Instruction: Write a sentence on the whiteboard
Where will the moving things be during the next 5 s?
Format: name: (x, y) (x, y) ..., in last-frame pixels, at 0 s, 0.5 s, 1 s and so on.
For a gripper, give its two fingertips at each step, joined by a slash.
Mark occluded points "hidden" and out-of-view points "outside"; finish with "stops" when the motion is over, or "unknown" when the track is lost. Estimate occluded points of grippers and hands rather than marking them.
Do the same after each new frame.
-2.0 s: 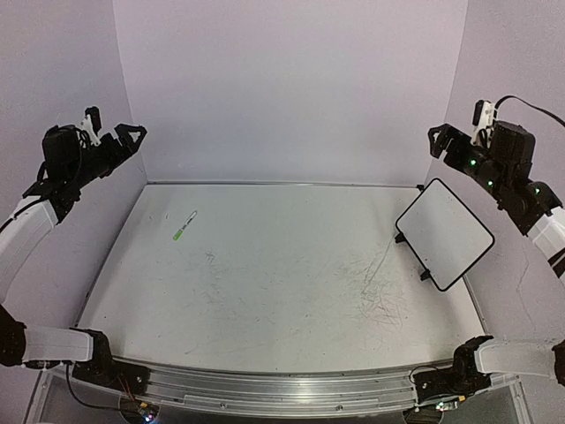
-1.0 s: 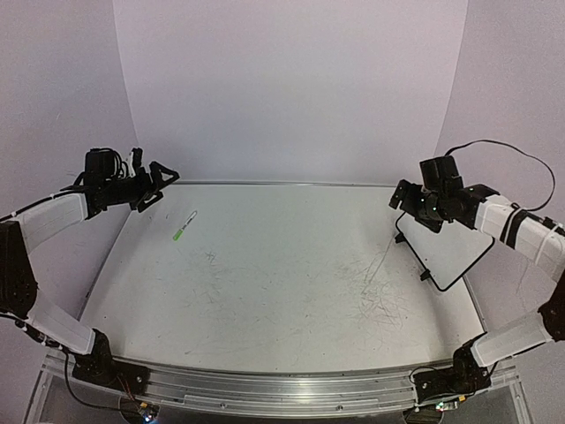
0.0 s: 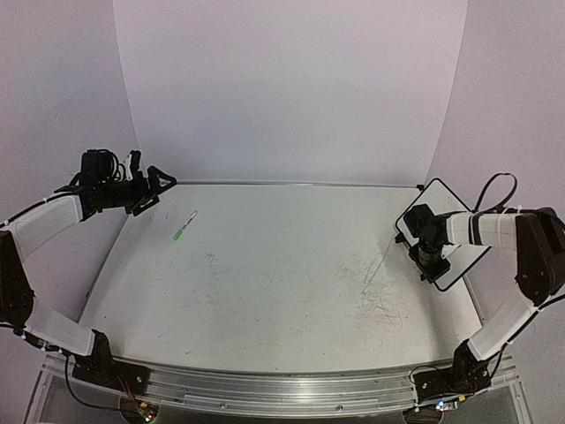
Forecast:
black-framed whiteboard: (444, 234) (445, 235) (437, 232) (423, 226) (396, 228) (345, 238) (342, 237) (343, 247) stops
robot's left gripper: (158, 198)/(175, 182) (156, 197)/(174, 181) (155, 198)/(173, 182) (156, 199)/(175, 183) (184, 216)/(202, 202) (217, 230)/(237, 217) (232, 231)/(253, 219) (234, 235)/(256, 224) (227, 224)/(251, 213) (171, 215)/(195, 204) (157, 212)/(181, 200)
robot's right gripper: (423, 262)/(434, 276) (421, 268)/(428, 279) (422, 273)/(425, 279) (419, 272)/(421, 274) (393, 275)/(396, 276) (364, 288)/(366, 288) (368, 286)/(370, 286) (376, 292)/(389, 297) (357, 283)/(381, 291) (360, 284)/(382, 293) (362, 291)/(381, 298)

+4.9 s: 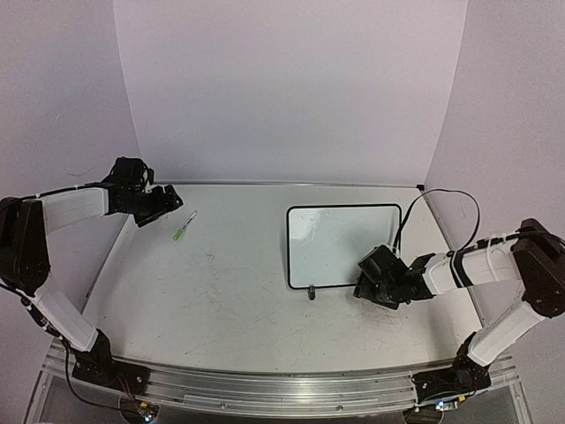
white marker pen: (187, 223) (187, 223) (187, 223) (187, 223) (188, 223) (199, 227) (246, 243) (284, 257) (290, 258) stops
green marker cap: (177, 235) (177, 235) (177, 235) (177, 235) (179, 235) (190, 240) (227, 258) (258, 273) stops
robot's left gripper: (157, 215)/(181, 203) (155, 207)/(179, 195) (157, 216)/(182, 207) (170, 234)/(183, 232) (174, 234)/(179, 234) (187, 229)/(190, 229) (247, 257)/(249, 259) (257, 274)/(258, 277) (262, 273)/(263, 276) stops
robot's right gripper: (359, 286)/(382, 294) (370, 291)/(385, 298) (368, 276)/(392, 286) (380, 239)/(405, 248) (379, 237)/(406, 241) (372, 243)/(400, 240) (348, 213)/(365, 212) (316, 242)/(323, 246) (288, 258)/(293, 262) (282, 261)/(284, 264) (282, 267)/(283, 267)

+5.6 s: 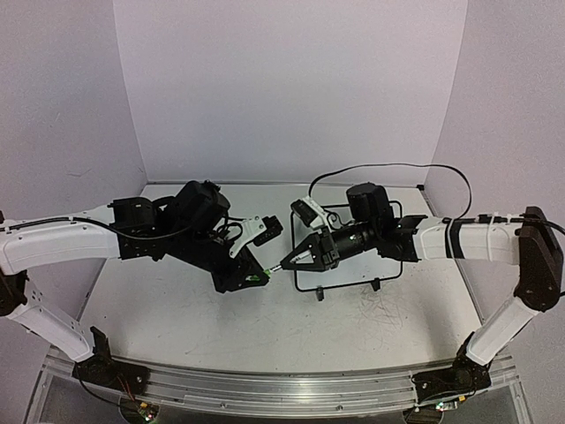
white marker pen: (290, 260) (293, 265) (350, 223) (368, 202) (375, 201) (374, 207) (363, 220) (349, 235) (355, 222) (360, 214) (365, 212)
green marker cap: (260, 276) (265, 278) (224, 271) hidden hidden hidden (221, 297) stops
robot's left gripper: (262, 274)/(266, 283) (265, 277)/(266, 280) (225, 272)/(227, 275) (215, 272)/(218, 273) (218, 291)/(221, 291) (213, 295)/(226, 296) (214, 259)/(238, 258) (243, 239)/(264, 238) (244, 233)/(264, 229) (241, 252)/(261, 243) (243, 255)/(266, 246)
robot's right gripper: (282, 266)/(283, 267) (288, 267)/(288, 268) (352, 223)/(352, 223) (371, 201)/(372, 201) (375, 204)/(376, 204) (375, 208)/(376, 207) (363, 222)/(364, 222) (348, 236)/(349, 236) (352, 224)/(353, 224) (367, 205)/(368, 205) (379, 201)/(380, 201)

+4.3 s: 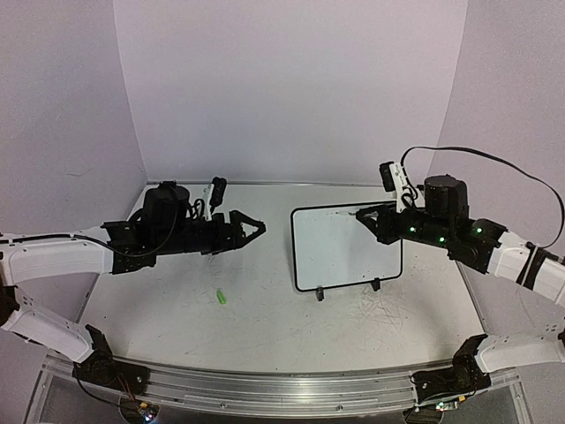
white marker pen: (358, 215) (363, 213) (367, 211) (369, 210) (360, 215) (354, 219) (358, 218) (339, 233) (329, 234) (324, 232) (321, 231)
robot's left gripper: (244, 235)/(264, 228) (237, 254)/(258, 244) (251, 251)/(273, 243) (275, 239)/(292, 238) (267, 223)/(284, 221) (270, 221)/(284, 220) (283, 227)/(297, 228) (292, 236)/(299, 236) (296, 236)/(298, 236) stops
robot's right gripper: (358, 215)/(359, 215) (380, 196)/(381, 196) (378, 204)/(380, 203) (370, 210)/(371, 209) (356, 219)/(357, 219) (355, 218)/(356, 217) (358, 218)/(360, 218) (339, 235)/(340, 234) (327, 236)/(328, 235) (323, 230)/(324, 229) (319, 231)/(320, 230)

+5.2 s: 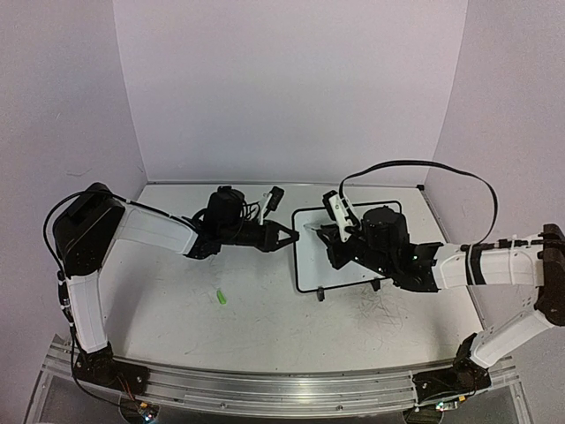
white marker pen: (320, 232) (320, 230) (319, 231) (319, 232) (319, 233) (319, 243) (319, 244) (319, 237) (317, 237) (319, 234) (322, 237)
robot's right gripper: (319, 232)/(320, 231) (318, 229)/(320, 228) (318, 231)/(320, 230) (319, 231)/(320, 231) (319, 233)/(320, 232) (318, 243)/(319, 242) (317, 250)/(318, 249) (319, 236)/(320, 235) (317, 238)/(318, 237) (320, 233)/(322, 232) (325, 236)/(326, 236)

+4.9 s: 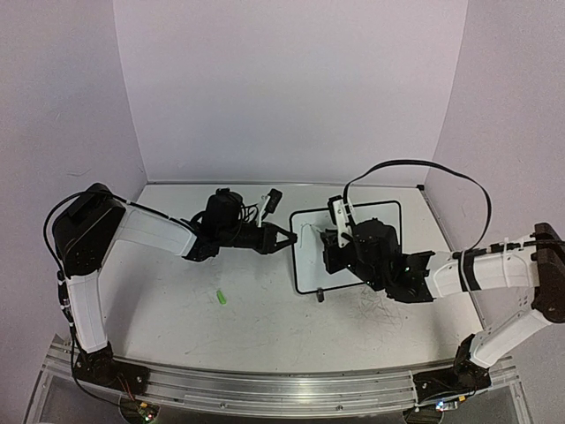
white marker pen: (323, 235) (319, 244) (315, 250) (323, 249) (327, 248) (318, 250) (316, 250) (325, 245) (331, 243) (332, 246) (333, 248)
robot's right gripper: (324, 234)/(325, 234) (322, 240)/(324, 239) (315, 249)/(317, 248) (326, 243)/(328, 243) (328, 248)/(330, 248) (319, 253)/(320, 252) (326, 251)/(327, 250) (332, 246)/(334, 246) (329, 242)/(330, 242) (331, 242)/(333, 241) (332, 246)/(334, 246)

